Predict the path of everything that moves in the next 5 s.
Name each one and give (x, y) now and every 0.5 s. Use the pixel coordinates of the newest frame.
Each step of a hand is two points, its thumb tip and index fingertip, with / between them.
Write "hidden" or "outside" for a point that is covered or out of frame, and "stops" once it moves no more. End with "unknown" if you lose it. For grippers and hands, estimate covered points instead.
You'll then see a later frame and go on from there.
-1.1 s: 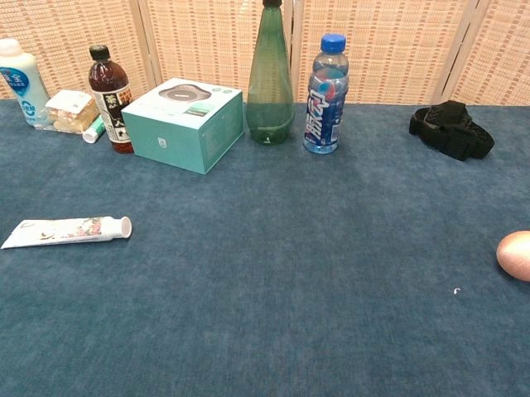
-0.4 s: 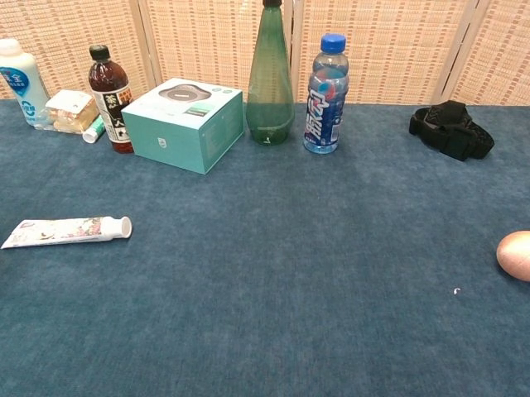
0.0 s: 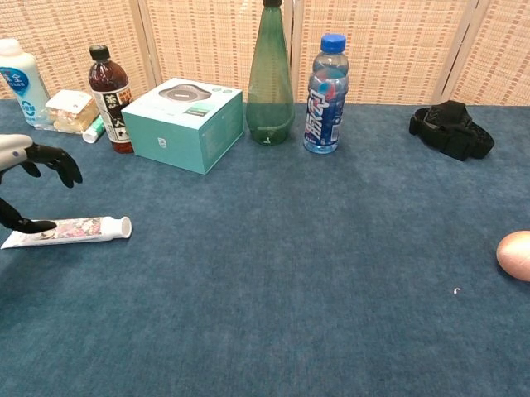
white floral toothpaste tube: (68, 232) (68, 232) (68, 232) (68, 231) (75, 217) (99, 184) (157, 141) (195, 140) (205, 145) (208, 147) (210, 149)
left robot hand: (55, 225)/(80, 181) (63, 250)/(84, 213) (67, 248)/(84, 218) (71, 242)/(83, 218) (78, 225)/(86, 202) (98, 194)/(103, 168) (149, 155)/(159, 120) (186, 156)/(197, 116) (199, 159)/(209, 119) (203, 160)/(212, 120) (205, 163)/(214, 118)
right robot hand: outside outside outside outside outside outside (436, 90)/(397, 46) (334, 107)/(289, 62) (287, 113)/(246, 71) (270, 119)/(231, 82) (258, 112)/(225, 84)

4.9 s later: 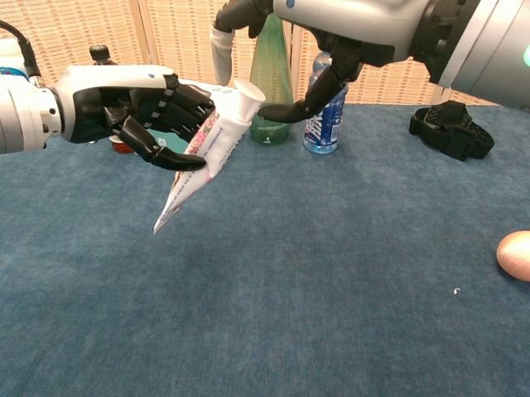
white floral toothpaste tube: (210, 149) (210, 151) (210, 146) (210, 136) (207, 126) (201, 112) (195, 103) (180, 93) (171, 116) (157, 177) (171, 209)
left robot hand: (205, 163)/(214, 118) (205, 165)/(214, 118) (208, 158)/(214, 111) (209, 150)/(214, 105) (205, 138)/(209, 99) (198, 122)/(204, 90) (188, 111)/(196, 84) (179, 96)/(183, 71) (169, 119)/(176, 92) (163, 180)/(169, 158) (164, 201)/(181, 198)
right robot hand: (258, 112)/(224, 84) (254, 112)/(229, 87) (253, 101)/(226, 74) (256, 90)/(230, 60) (253, 74)/(231, 43) (260, 71)/(240, 40) (265, 83)/(252, 57) (279, 100)/(264, 76) (304, 74)/(288, 48) (384, 44)/(370, 19) (464, 35)/(451, 10)

